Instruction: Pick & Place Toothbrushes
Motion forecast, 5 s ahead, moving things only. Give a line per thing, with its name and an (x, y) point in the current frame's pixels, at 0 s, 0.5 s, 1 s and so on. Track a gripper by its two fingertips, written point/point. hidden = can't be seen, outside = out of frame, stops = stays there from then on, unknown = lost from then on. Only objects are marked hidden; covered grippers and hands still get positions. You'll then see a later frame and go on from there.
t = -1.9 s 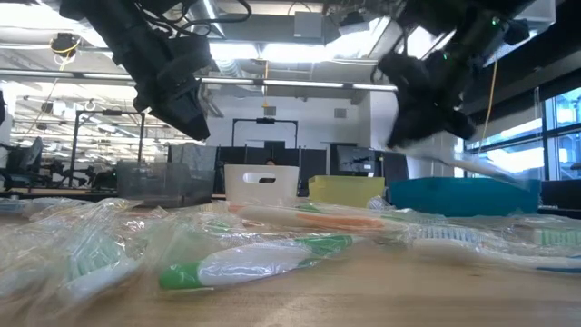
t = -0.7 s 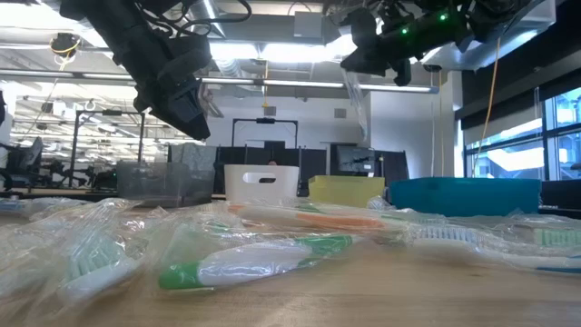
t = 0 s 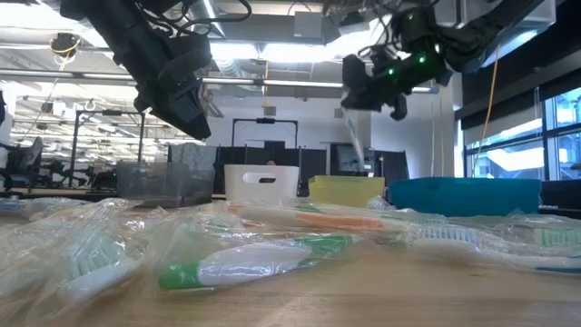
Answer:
wrapped blue and white toothbrush: (354, 139) (352, 150) (360, 153) (350, 175) (346, 183) (346, 185) hidden hidden hidden hidden hidden
robot's left gripper: (202, 139)/(208, 137) (202, 139)/(208, 137) (202, 139)/(208, 137) (203, 139)/(208, 137) (203, 139)/(208, 137) (203, 139)/(208, 137) (201, 141)/(206, 139) (194, 146)/(196, 142) (191, 139)/(194, 128) (188, 140)/(192, 129) (186, 191)/(189, 186)
robot's right gripper: (342, 107)/(345, 109) (337, 121)/(340, 123) (336, 129)/(339, 130) (328, 158)/(332, 159) (326, 165)/(330, 166) (328, 168)/(333, 169) (328, 169)/(338, 171) (322, 156)/(336, 160) (340, 128)/(350, 131) (359, 132)/(365, 134) (362, 138)/(367, 140)

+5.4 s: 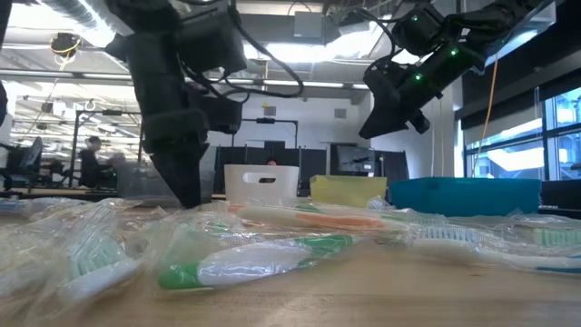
wrapped orange and white toothbrush: (172, 212) (172, 211) (172, 210) (177, 190) (183, 145) (188, 114) (189, 108) (183, 116) (176, 150) (174, 173) (173, 187)
robot's left gripper: (194, 214)/(196, 215) (195, 219)/(196, 221) (196, 220)/(196, 220) (211, 188)/(211, 188) (231, 128)/(231, 127) (229, 92)/(229, 92) (222, 85)/(223, 85) (205, 100)/(205, 100) (204, 139)/(204, 139) (198, 164)/(198, 164) (193, 176)/(194, 177)
robot's right gripper: (361, 135)/(364, 137) (360, 135)/(364, 137) (360, 136)/(364, 138) (364, 140)/(368, 142) (364, 140)/(368, 143) (363, 139)/(367, 141) (359, 135)/(363, 138) (356, 129)/(359, 132) (356, 126)/(358, 129) (356, 122)/(358, 126) (357, 122)/(358, 124)

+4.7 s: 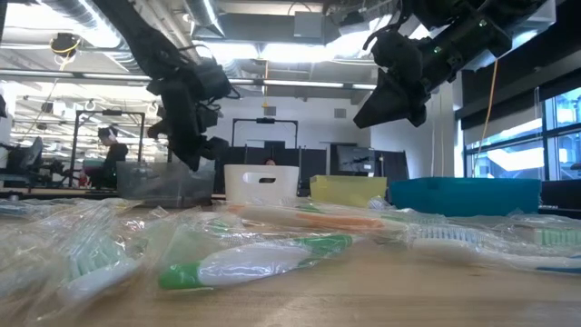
robot's left gripper: (194, 171)/(195, 171) (193, 178)/(195, 179) (192, 178)/(198, 180) (194, 171)/(205, 173) (190, 144)/(202, 145) (208, 127)/(216, 125) (219, 112)/(225, 106) (212, 138)/(217, 134) (212, 144)/(218, 141) stops
robot's right gripper: (356, 122)/(358, 126) (358, 119)/(359, 120) (368, 119)/(368, 120) (381, 128)/(381, 128) (382, 128)/(382, 129) (405, 128)/(404, 128) (418, 142)/(405, 138) (416, 176)/(386, 163) (421, 201)/(387, 188) (420, 230)/(390, 217) (405, 227)/(395, 222)

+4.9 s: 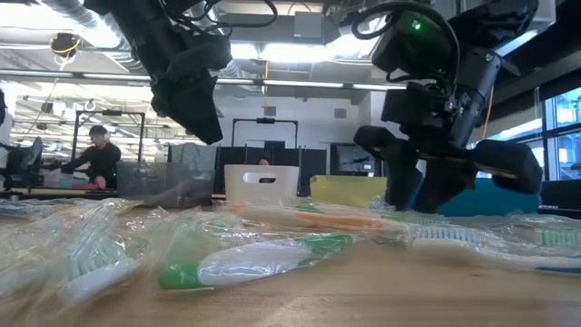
wrapped grey and white toothbrush: (418, 213) (418, 213) (435, 209) (435, 186) (413, 116) (375, 77) (350, 44) (341, 32) stops
robot's left gripper: (212, 143)/(219, 141) (212, 143)/(219, 141) (211, 145)/(216, 142) (211, 145)/(217, 142) (237, 143)/(245, 138) (269, 109)/(277, 101) (299, 85)/(309, 75) (325, 60)/(336, 48) (336, 44)/(345, 29) (338, 44)/(339, 40) (339, 41)/(339, 41)
robot's right gripper: (406, 227)/(391, 221) (408, 227)/(407, 227) (421, 208)/(421, 208) (416, 179)/(416, 179) (395, 104)/(395, 104) (357, 61)/(357, 61) (334, 9)/(334, 9) outside (321, 1)/(321, 1) stops

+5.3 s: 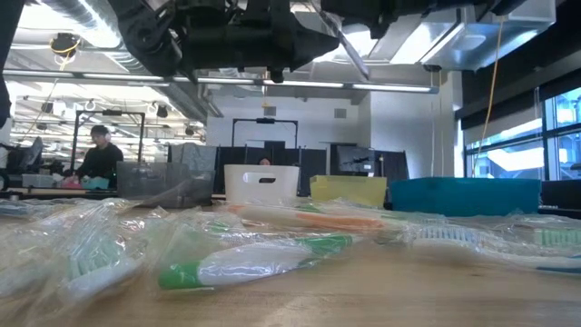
wrapped grey and white toothbrush: (338, 33) (337, 38) (334, 44) (334, 48) (326, 63) (312, 78) (291, 87) (278, 104) (275, 132) (271, 157) (267, 170)
robot's left gripper: (340, 41)/(340, 41) (338, 43)/(342, 35) (337, 40)/(342, 28) (340, 39)/(340, 38) (337, 55)/(338, 54) (319, 94)/(319, 93) (286, 101)/(287, 100) (276, 93)/(277, 93) (274, 122)/(275, 121) (277, 155)/(279, 154) (272, 174)/(274, 173)
robot's right gripper: (322, 8)/(322, 8) (322, 10)/(322, 10) (317, 15)/(317, 16) (317, 15)/(317, 15) (319, 19)/(322, 25) (346, 58)/(349, 66) (373, 98)/(370, 104) (378, 101)/(375, 106) stops

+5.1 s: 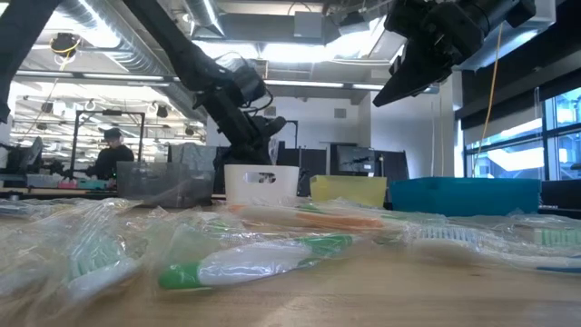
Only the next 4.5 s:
robot's left gripper: (271, 177)/(273, 177) (269, 180)/(272, 178) (266, 181)/(274, 177) (277, 157)/(284, 152) (295, 141)/(300, 137) (301, 144)/(304, 141) (296, 150)/(298, 147) (297, 144)/(299, 141) (297, 145)/(299, 141) (283, 153)/(285, 151)
robot's right gripper: (377, 103)/(376, 104) (377, 102)/(375, 105) (383, 108)/(381, 109) (419, 127)/(418, 128) (461, 144)/(460, 146) (494, 153)/(496, 159) (528, 185)/(538, 188) (552, 221)/(567, 222) (551, 231)/(563, 233) (542, 229)/(547, 230)

